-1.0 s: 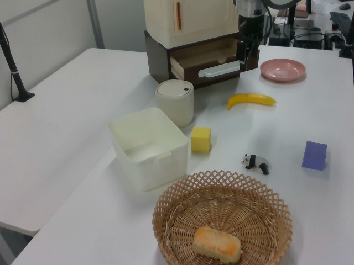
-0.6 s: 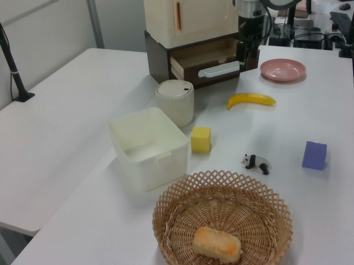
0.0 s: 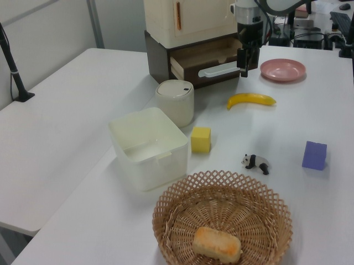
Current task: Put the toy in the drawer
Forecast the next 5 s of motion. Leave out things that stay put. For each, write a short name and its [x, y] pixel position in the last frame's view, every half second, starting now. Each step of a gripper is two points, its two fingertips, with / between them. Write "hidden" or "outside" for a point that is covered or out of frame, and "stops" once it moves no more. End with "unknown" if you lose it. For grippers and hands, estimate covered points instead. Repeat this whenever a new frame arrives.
toy panda: [256, 163] [256, 163] [256, 163] [256, 163] [256, 163] [252, 143] [238, 97] [221, 58] [218, 48] [217, 56] [213, 60]
gripper: [254, 64]/[245, 77] [258, 82]/[249, 95] [267, 109]/[259, 123] [258, 139]/[250, 154] [256, 156]/[252, 167] [255, 153]/[252, 160] [239, 88]/[234, 93] [220, 53]/[214, 56] [222, 42]/[215, 44] [221, 55]/[214, 57] [224, 53]/[212, 56]

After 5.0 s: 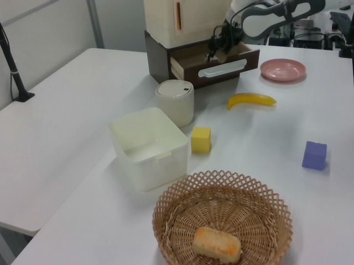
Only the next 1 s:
gripper: [225, 53]/[212, 56] [230, 38]/[213, 42] [250, 46]/[238, 56]

